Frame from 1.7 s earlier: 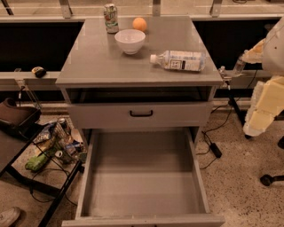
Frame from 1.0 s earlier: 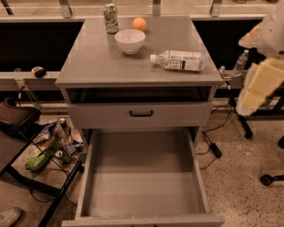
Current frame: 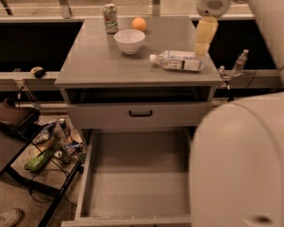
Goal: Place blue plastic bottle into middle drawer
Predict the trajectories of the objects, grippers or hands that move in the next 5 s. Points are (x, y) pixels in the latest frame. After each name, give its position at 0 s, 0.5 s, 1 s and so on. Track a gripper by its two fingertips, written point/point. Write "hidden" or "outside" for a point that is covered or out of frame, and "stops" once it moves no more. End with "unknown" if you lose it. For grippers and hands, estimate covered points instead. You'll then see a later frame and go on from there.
clear plastic bottle with blue-white label: (180, 61) (180, 61) (180, 61) (180, 61) (180, 61) (179, 60) (178, 60) (177, 59) (177, 59) (183, 51) (205, 36)
robot gripper with yellow fingers: (199, 60)/(201, 24) (182, 56)/(186, 25) (174, 59)/(179, 30) (172, 65)/(177, 37) (169, 72)/(174, 44) (173, 70)/(177, 47) (176, 68)/(180, 50) (179, 66)/(181, 52) (178, 66)/(181, 52) (183, 59)/(187, 45) (202, 45)/(206, 29)

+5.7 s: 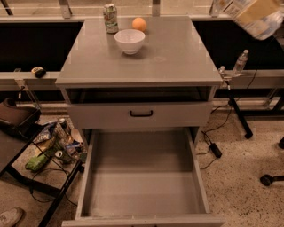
clear plastic bottle with blue-white label: (247, 10) (231, 8) (193, 64) (159, 125) (158, 136) (157, 147) (152, 154) (139, 168) (132, 180) stops
robot gripper with yellow fingers: (237, 21)/(240, 2) (220, 22)/(226, 0) (187, 78)/(193, 60) (159, 138)/(164, 123) (158, 147)/(162, 133) (157, 156)/(160, 143) (152, 163)/(154, 150) (140, 177)/(143, 165) (133, 188)/(135, 176) stops

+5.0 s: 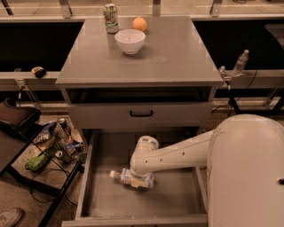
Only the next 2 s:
robot gripper with yellow fingers: (134, 187)/(137, 175) (134, 189)/(137, 171) (133, 196)/(138, 166) (144, 197)/(148, 161) (160, 193)/(163, 154)

